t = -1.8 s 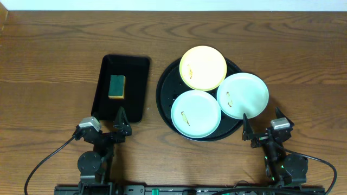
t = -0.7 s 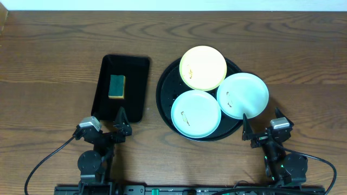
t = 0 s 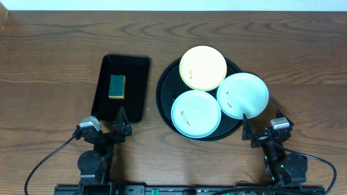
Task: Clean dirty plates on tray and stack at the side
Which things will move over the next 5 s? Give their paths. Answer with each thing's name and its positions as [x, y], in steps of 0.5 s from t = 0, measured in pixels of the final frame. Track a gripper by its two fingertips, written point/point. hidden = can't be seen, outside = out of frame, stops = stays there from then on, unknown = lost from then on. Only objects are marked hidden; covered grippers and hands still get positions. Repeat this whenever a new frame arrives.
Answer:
robot's left gripper: [97, 113]/[122, 109] [97, 113]/[122, 109] [97, 113]/[122, 109] [98, 112]/[123, 108] [77, 98]/[111, 96] [98, 95]/[128, 91] [104, 112]/[132, 106] [105, 115]/[132, 109] stops
robot's right gripper: [244, 114]/[273, 109] [244, 114]/[273, 109] [244, 114]/[273, 109] [244, 114]/[273, 109] [244, 114]/[273, 109] [244, 114]/[273, 109] [246, 113]/[275, 110] [249, 102]/[276, 105] [233, 100]/[241, 100] [219, 114]/[225, 113] [219, 119]/[219, 119]

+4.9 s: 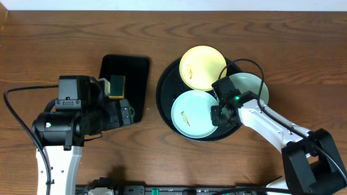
robot's left gripper: [105, 116]/[133, 110] [105, 116]/[133, 110] [105, 116]/[133, 110] [105, 116]/[132, 110] [105, 115]/[132, 109] [104, 110]/[132, 105] [109, 99]/[128, 95] [106, 87]/[125, 83] [114, 95]/[131, 92] [114, 92]/[130, 89] [115, 91]/[129, 88]
robot's right gripper: [219, 119]/[220, 119] [212, 120]/[214, 120] [210, 111]/[216, 111] [214, 108]/[215, 108] stops

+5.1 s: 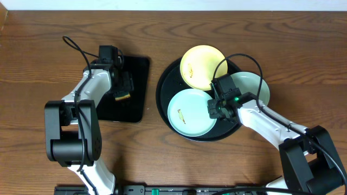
robot's left gripper: [114, 88]/[130, 85] [118, 81]/[125, 80] [115, 84]/[129, 82] [117, 86]/[128, 84] [116, 86]/[129, 83] [119, 82]/[120, 81] [113, 79]/[115, 78] [113, 79]/[115, 79] [114, 81]/[115, 81] [120, 81]/[121, 81] [116, 78]/[117, 78]

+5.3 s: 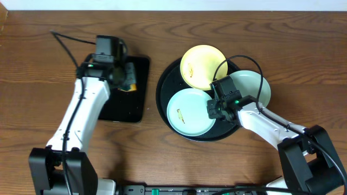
green and yellow sponge: [127, 81] [162, 96] [177, 105] [180, 105] [179, 107] [179, 108] [180, 109] [181, 111] [184, 114] [186, 116] [191, 119]
robot's left gripper: [127, 75]/[128, 75] [167, 89]/[169, 90] [182, 101]/[183, 102] [183, 98]/[184, 99] [182, 99]/[183, 100] [182, 102]/[183, 103] [181, 104]/[182, 105] [182, 105]/[183, 106] [182, 108]/[183, 109] [186, 112]/[187, 112] [195, 117]/[196, 118]

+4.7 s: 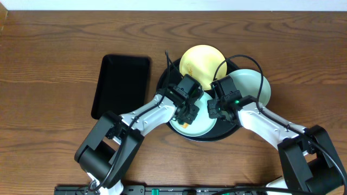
green and yellow sponge: [187, 118] [193, 121] [168, 95] [141, 86] [134, 91] [128, 94] stops
pale mint plate: [192, 113] [192, 113] [192, 112] [192, 112] [192, 112] [192, 111] [193, 105] [203, 89] [204, 79] [197, 81] [201, 83]
robot's left gripper: [190, 115]/[191, 115] [200, 121]/[201, 121] [172, 72]/[173, 72] [135, 85]/[136, 85] [125, 90]/[133, 89] [117, 91]/[137, 87] stops
robot's right gripper: [214, 107]/[214, 107] [214, 107]/[214, 107] [213, 107]/[214, 107] [212, 108]/[216, 107] [211, 108]/[216, 107] [212, 108]/[215, 108] [214, 100]/[214, 100] [232, 73]/[232, 73] [219, 70]/[219, 70] [213, 74]/[213, 74] [216, 72]/[216, 72]

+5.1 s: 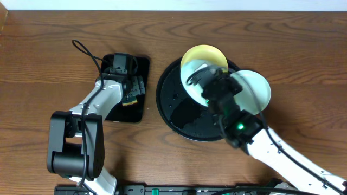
pale mint plate: [203, 83] [263, 50] [303, 75] [299, 77] [296, 79] stops
pale mint plate: [245, 93] [245, 93] [245, 93] [245, 93] [245, 93] [245, 93] [244, 94] [235, 99] [212, 106] [203, 112] [203, 113]
robot's right gripper: [221, 69]/[221, 69] [298, 51]/[298, 51] [328, 81]/[328, 81] [311, 65]/[323, 69] [235, 61]/[249, 57] [232, 73]/[242, 71] [260, 95]/[274, 96] [263, 100]/[263, 100] [234, 103]/[234, 103] [224, 103]/[230, 103] [226, 106]/[226, 106]

